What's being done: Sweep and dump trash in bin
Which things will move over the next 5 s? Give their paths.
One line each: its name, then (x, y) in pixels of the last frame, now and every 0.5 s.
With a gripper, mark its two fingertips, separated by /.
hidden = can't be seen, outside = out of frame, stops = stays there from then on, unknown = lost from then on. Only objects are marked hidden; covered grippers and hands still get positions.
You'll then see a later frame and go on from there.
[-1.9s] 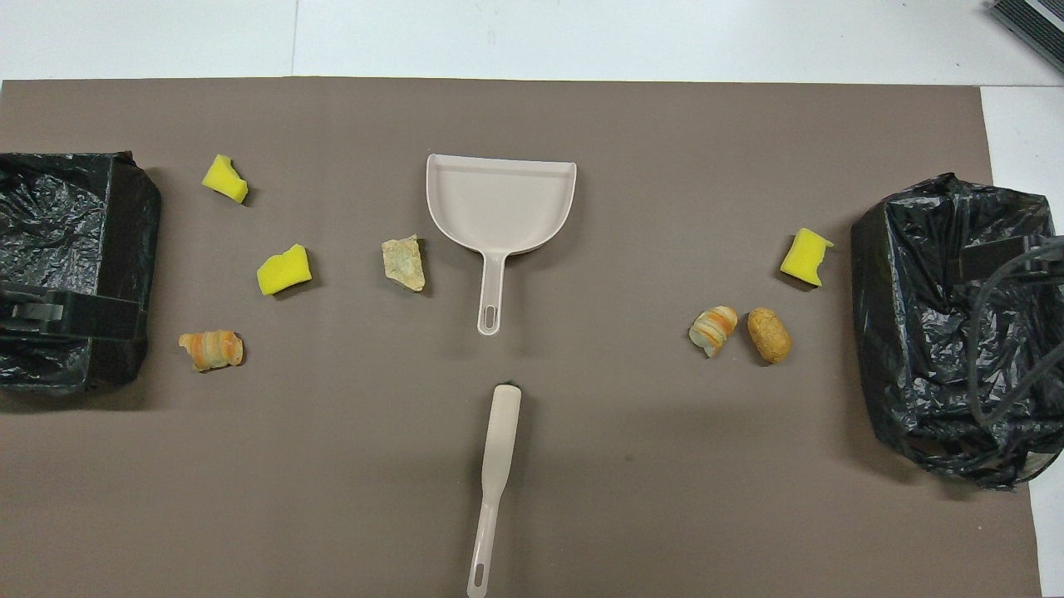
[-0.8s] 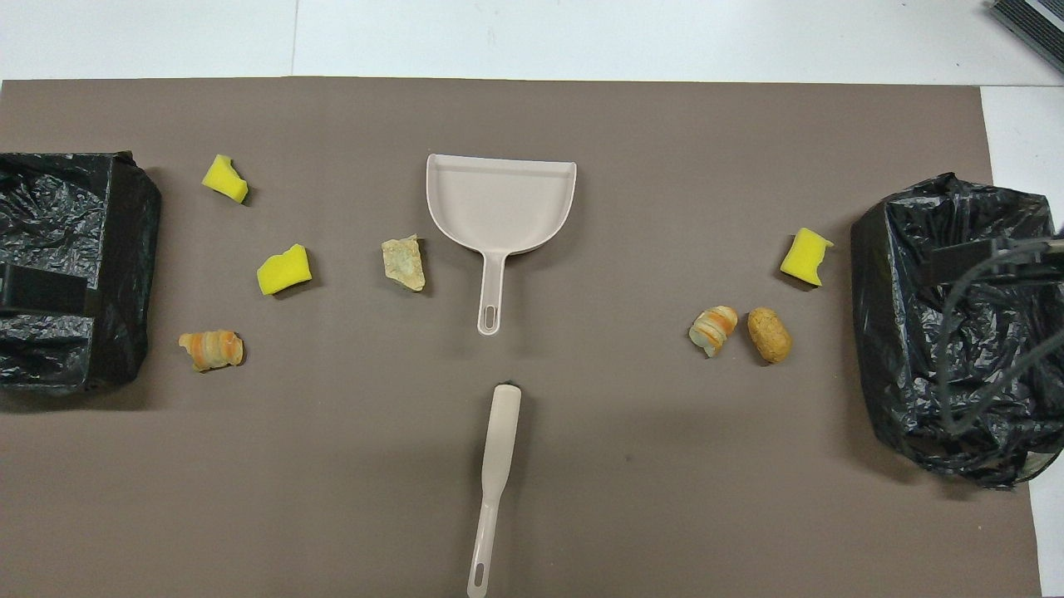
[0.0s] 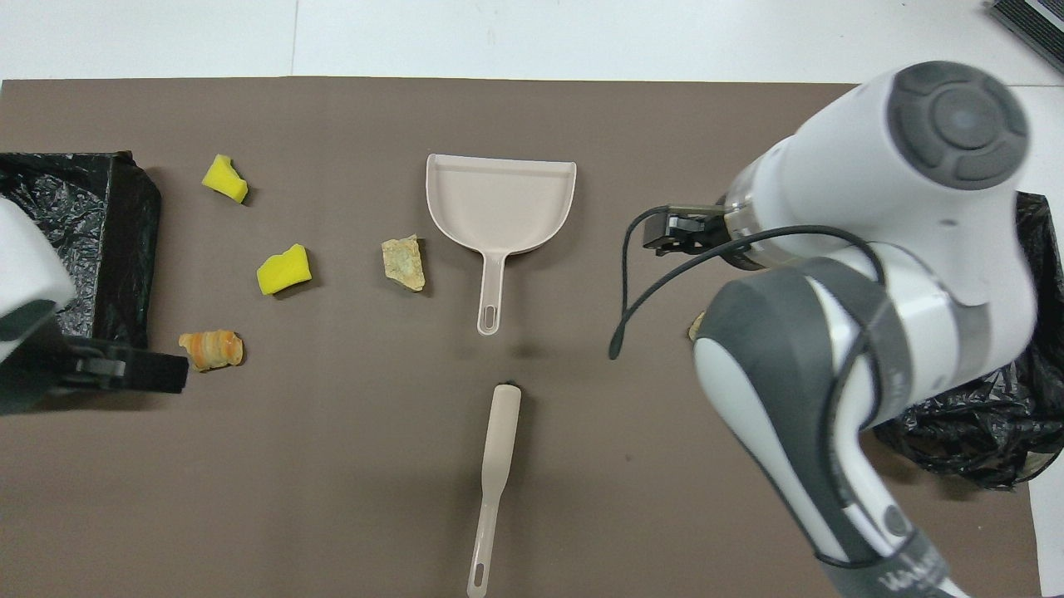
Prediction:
beige dustpan: (500, 216) (500, 216) (500, 216) (500, 216) (501, 216) (510, 211) (550, 219) (601, 244) (569, 270) (545, 295) (556, 307)
beige hand brush: (495, 482) (495, 482) (495, 482) (495, 482) (494, 481) (491, 473) (417, 427) (298, 366) (187, 361) (172, 396) (226, 396)
striped toy croissant: (211, 349) (211, 349) (211, 349) (211, 349) (211, 349) (211, 349) (211, 349) (211, 349) (211, 349) (211, 349) (259, 350)
robot's left gripper: (181, 377)/(77, 365) (313, 497)/(228, 466) (424, 548)/(352, 517) (493, 566)/(430, 537) (508, 555)/(451, 530) (487, 541)/(470, 533) (423, 518)/(405, 510) (292, 425)/(271, 422) (202, 418)/(179, 423) (196, 449)/(175, 457) (249, 449)/(228, 453)
robot's right gripper: (734, 257)/(656, 247) (648, 274)/(578, 264) (569, 299)/(508, 287) (547, 294)/(487, 282) (514, 307)/(460, 300) (507, 298)/(487, 297) (604, 265)/(582, 266) (673, 315)/(654, 323) (645, 336)/(628, 349) (649, 319)/(643, 339) (661, 306)/(659, 327)

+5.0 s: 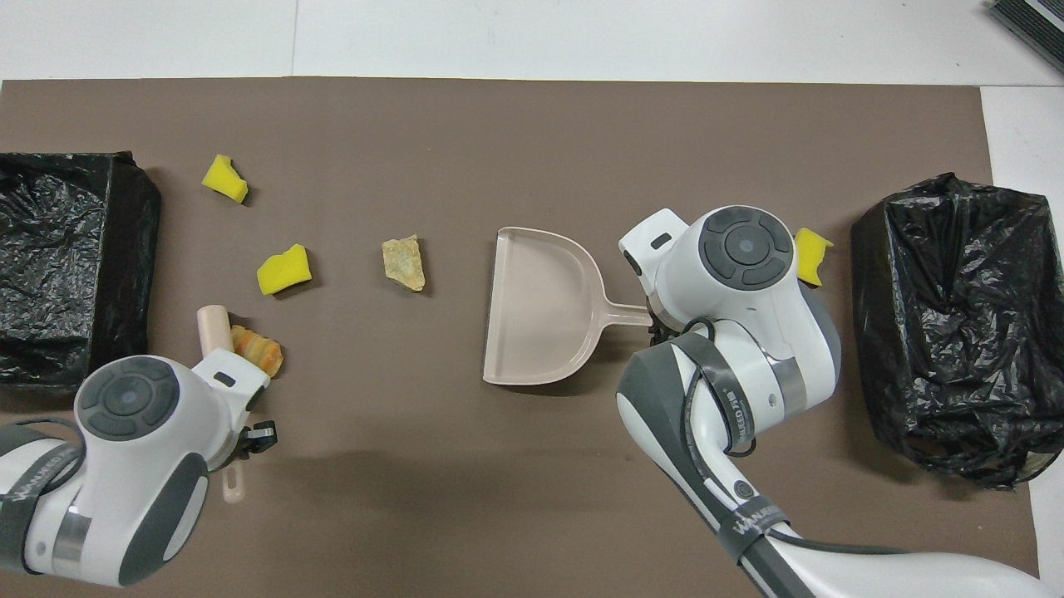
beige dustpan: (555, 307) (567, 306) (557, 312) (547, 315) (539, 318) (539, 321) (540, 323) (540, 325) (540, 326) (533, 336) (531, 346)
beige hand brush: (223, 399) (260, 368) (226, 260) (196, 201) (181, 166) (220, 214) (298, 277) (349, 322) (318, 347) (262, 374) (253, 380)
yellow sponge piece: (224, 178) (224, 178) (224, 178) (224, 178) (229, 183) (259, 218) (334, 290) (376, 331) hidden hidden hidden
yellow sponge piece: (284, 269) (294, 266) (296, 267) (296, 267) (296, 267) (298, 270) (336, 322) (357, 350) (366, 379) stops
striped toy croissant: (254, 350) (305, 346) (306, 346) (306, 346) (306, 346) (306, 346) hidden hidden hidden (306, 346) (307, 346)
striped toy croissant with pale underside: (402, 261) (402, 261) (402, 261) (402, 261) (402, 261) (403, 261) (410, 266) (426, 281) (443, 296) stops
robot's left gripper: (240, 450)/(219, 455) (262, 428)/(240, 426) (209, 322)/(187, 315) (149, 213)/(130, 204) (151, 213)/(132, 204) (188, 266)/(172, 256) (266, 334)/(251, 324) (340, 392)/(324, 383) (310, 418)/(289, 415) (277, 440)/(256, 446) (253, 433)/(231, 437)
robot's right gripper: (659, 307)/(657, 328) (669, 303)/(667, 324) (658, 307)/(657, 328) (639, 305)/(639, 326) (638, 310)/(638, 330) (639, 312)/(639, 332) (640, 313)/(640, 334) (642, 315)/(642, 336) (641, 316)/(641, 337) (633, 327)/(633, 348) (634, 329)/(634, 350)

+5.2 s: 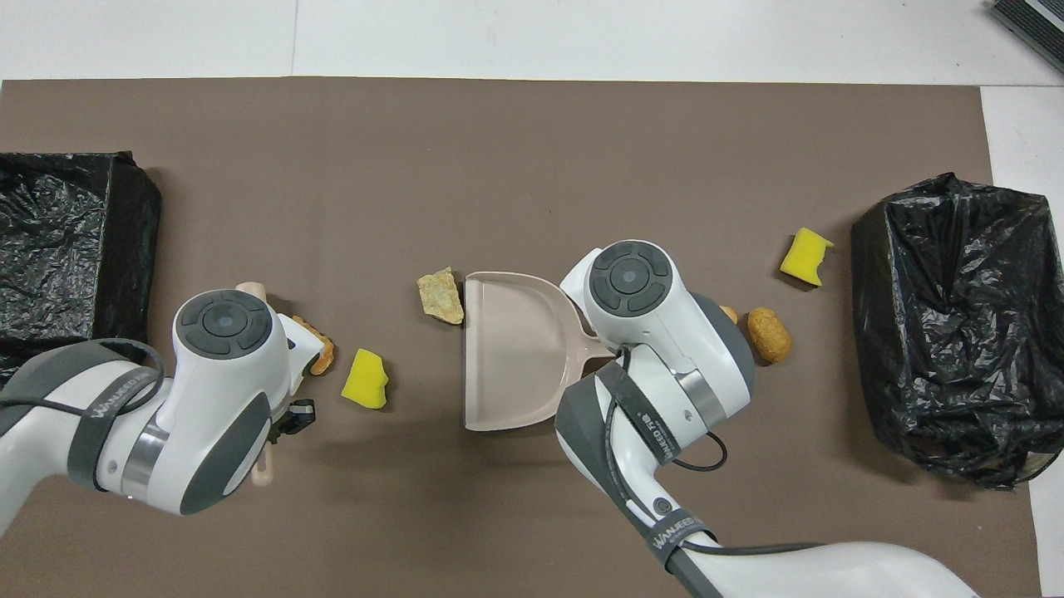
beige dustpan: (532, 349) (543, 365) (544, 365) (550, 361) (555, 355) (575, 344) (625, 326) (693, 292) (867, 271) (1004, 282) (1037, 280)
beige hand brush: (256, 379) (351, 380) (459, 401) (500, 405) (491, 398) (470, 392) (458, 475) (497, 532) (497, 533) (500, 520) (500, 517)
yellow sponge piece: hidden hidden hidden hidden (517, 357) (534, 350) (590, 331) (656, 297) (831, 278) (952, 290) (930, 301)
yellow sponge piece: (366, 379) (397, 384) (494, 421) (531, 422) (537, 407) (554, 393) (615, 378) (679, 347) (851, 331) (997, 339) (1007, 337)
striped toy croissant: (308, 346) (379, 337) (498, 357) (548, 358) (555, 355) (574, 343) (629, 321) (696, 291) (862, 271) (1007, 280) (1014, 282)
striped toy croissant with pale underside: (441, 296) (442, 296) (466, 298) (493, 308) (504, 312) (523, 303) (570, 283) (634, 246) (804, 223) (942, 236) (969, 236)
robot's left gripper: (269, 434)/(248, 437) (366, 434)/(347, 437) (476, 457)/(457, 458) (527, 467)/(508, 468) (512, 455)/(493, 460) (486, 440)/(465, 446) (477, 534)/(456, 539) outside (513, 595)/(494, 596) (514, 578)/(480, 581) (495, 496)/(427, 498)
robot's right gripper: (636, 335)/(637, 355) (646, 345)/(647, 367) (647, 347)/(648, 368) (654, 345)/(654, 366) (656, 342)/(656, 363) (678, 328)/(679, 349) (739, 299)/(742, 320) (820, 267)/(823, 289) (1006, 248)/(1011, 272) outside outside

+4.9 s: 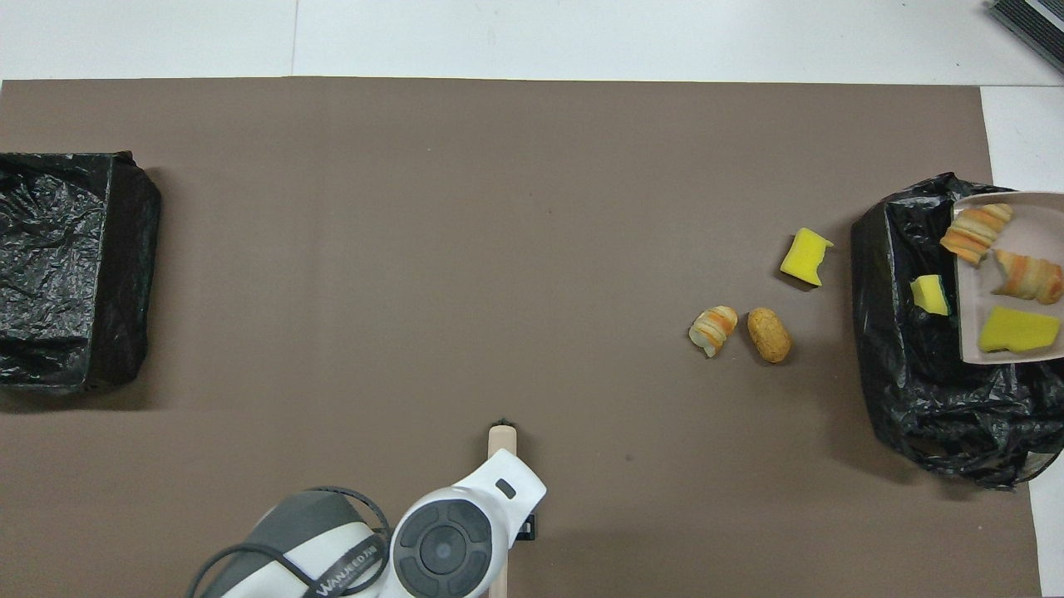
beige dustpan: (1034, 277) (1047, 287) (981, 276) (881, 260) (743, 244) (616, 249) (539, 265) (504, 277) (486, 283) (483, 291) (482, 294)
yellow sponge piece: (929, 294) (931, 322) hidden (938, 327) hidden (938, 327) stops
yellow sponge piece: (1019, 331) (969, 357) (971, 358) (973, 359) hidden (973, 359) stops
striped toy croissant: (1029, 277) (965, 297) hidden (964, 302) hidden (964, 302) stops
striped toy croissant with pale underside: (976, 231) (945, 252) hidden hidden hidden (944, 252) stops
robot's left gripper: (512, 526)/(445, 528) (389, 387)/(316, 384) (256, 293)/(169, 282) (180, 277)/(79, 266) (182, 272)/(81, 260) (137, 286)/(36, 274) (120, 294)/(15, 279) (108, 300)/(0, 286) (99, 302)/outside (101, 313)/outside (144, 353)/(39, 333)
robot's right gripper: outside outside outside (1020, 272)/(1015, 296) (845, 316)/(828, 334) (653, 352)/(630, 358) (546, 375)/(524, 374) (511, 372)/(490, 369) (502, 383)/(480, 383) (540, 386)/(479, 388) (558, 452)/(489, 448)

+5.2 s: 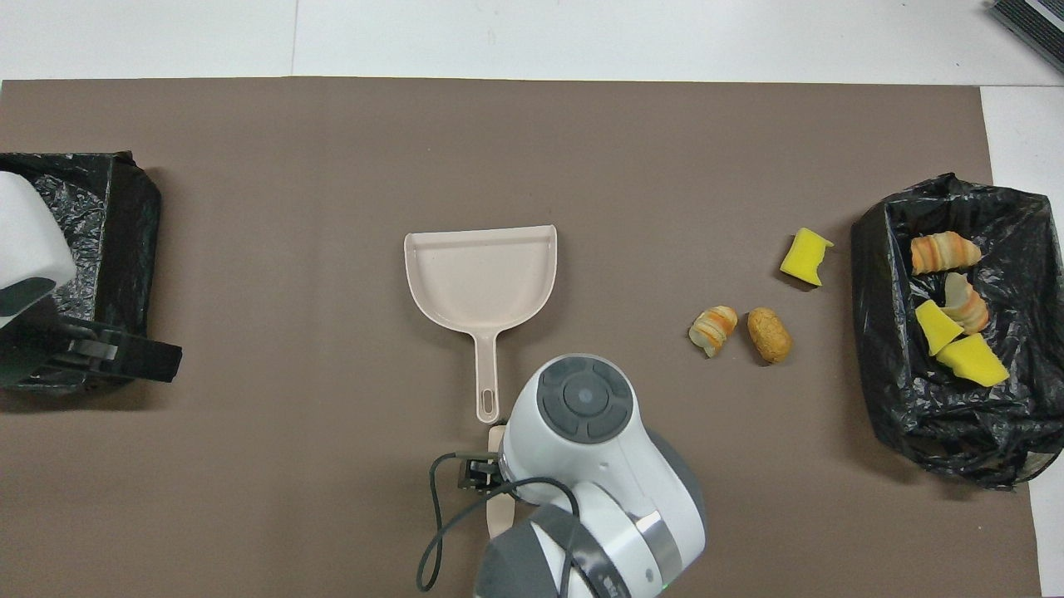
beige dustpan: (482, 294) (482, 294) (482, 294) (482, 294) (483, 287) (487, 279) (494, 298) (512, 327) (517, 338) (519, 347) (519, 352)
beige hand brush: (500, 517) (500, 517) (504, 520) (521, 517) (578, 484) (673, 420) (757, 362) (821, 331) (810, 335) (750, 337) (794, 312)
yellow sponge piece: (806, 256) (806, 256) (806, 256) (806, 256) (806, 256) (806, 256) (807, 255) (808, 254) (801, 253) (739, 264) (724, 270)
striped toy croissant: (713, 331) (713, 331) (713, 331) (713, 331) (713, 331) (713, 331) (713, 331) (713, 331) (712, 331) (680, 335) (678, 337)
brown toy potato: (768, 334) (768, 334) (768, 334) (768, 334) (768, 334) (768, 334) (768, 334) hidden hidden (716, 342) (721, 342)
robot's left gripper: (166, 362)/(62, 341) (352, 356)/(266, 346) (465, 378)/(393, 374) (514, 380)/(452, 377) (499, 380)/(471, 379) (468, 368)/(447, 361) (428, 372)/(414, 355) (425, 380)/(417, 360) stops
robot's right gripper: (556, 489)/(487, 483) (555, 569)/(487, 560) (548, 580)/(492, 576) (530, 577)/(512, 577) (585, 537)/(567, 537) (681, 469)/(662, 468) (777, 395)/(757, 395) (852, 359)/(833, 364) (836, 368)/(817, 373) (772, 374)/(754, 379) (828, 346)/(809, 352)

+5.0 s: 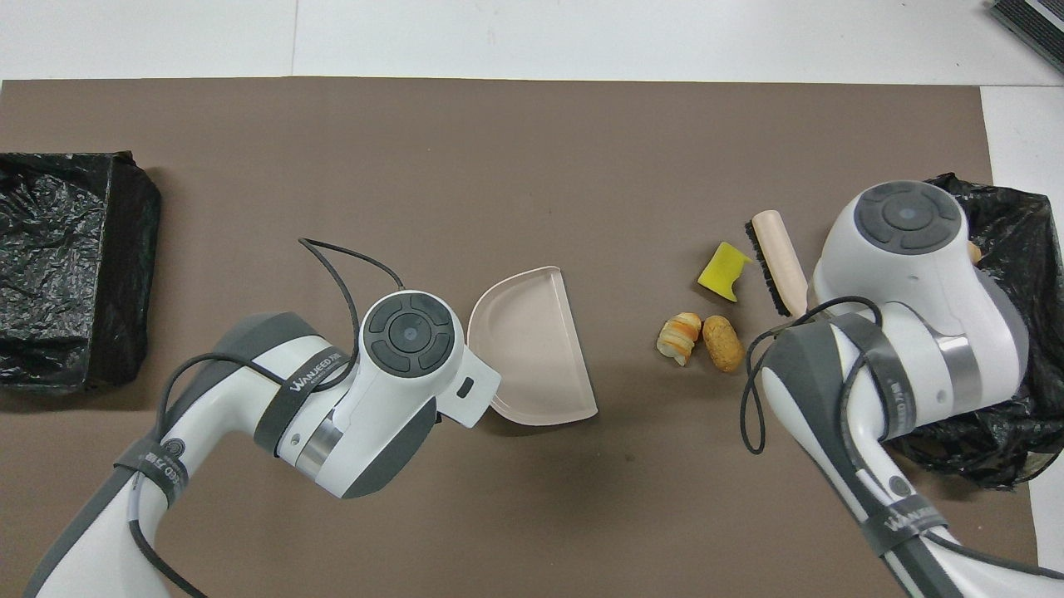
beige hand brush: (796, 311) (780, 322) (706, 346) (638, 370) (595, 391) (712, 370) (718, 368) (626, 357) (589, 363) (616, 371) (637, 365)
yellow sponge piece: (723, 271) (707, 277) (656, 295) (591, 315) (543, 328) (652, 322) (663, 322) (588, 297) (554, 295) (555, 312) (550, 331)
striped toy croissant: (678, 337) (676, 338) (646, 347) (579, 367) (519, 381) (522, 370) stops
brown toy potato: (721, 342) (719, 344) (685, 353) (611, 373) (549, 390) (560, 377) (560, 377) (562, 377) (563, 374) (569, 370) (575, 372)
robot's right gripper: (832, 345)/(813, 351) (815, 358)/(798, 363) (727, 382)/(711, 387) (650, 415)/(634, 417) (612, 436)/(596, 439) (742, 418)/(726, 421) (744, 416)/(728, 419) (635, 408)/(618, 408) (575, 419)/(558, 417) (646, 413)/(629, 418) (682, 398)/(669, 410)

